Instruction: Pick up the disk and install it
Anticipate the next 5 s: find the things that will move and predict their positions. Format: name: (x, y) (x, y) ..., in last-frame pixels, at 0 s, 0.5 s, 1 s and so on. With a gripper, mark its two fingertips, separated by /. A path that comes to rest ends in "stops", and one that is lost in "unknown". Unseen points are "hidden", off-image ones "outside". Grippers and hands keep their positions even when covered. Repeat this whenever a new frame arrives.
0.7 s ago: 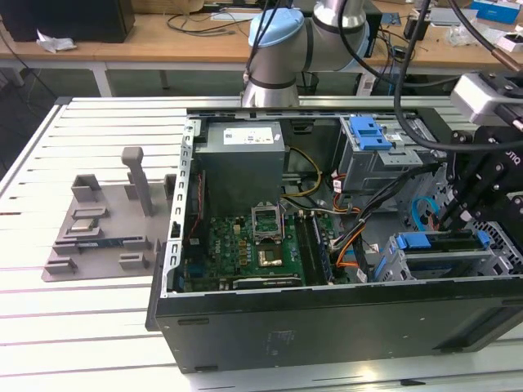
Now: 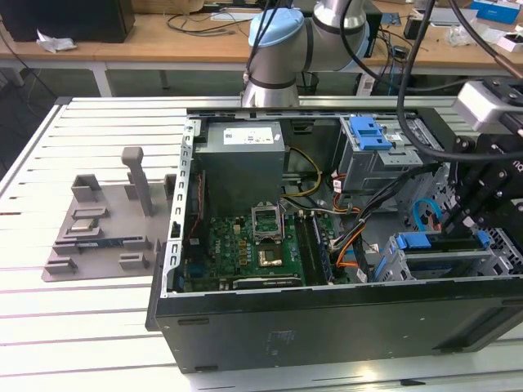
black robot gripper: (443, 229)/(451, 237) (443, 230)/(452, 238) (443, 231)/(452, 239) (444, 230)/(453, 238) (444, 229)/(453, 237) (444, 231)/(453, 239) (443, 232)/(452, 240) (442, 233)/(451, 241) (442, 234)/(451, 242) (447, 225)/(457, 234) (461, 202)/(471, 212)

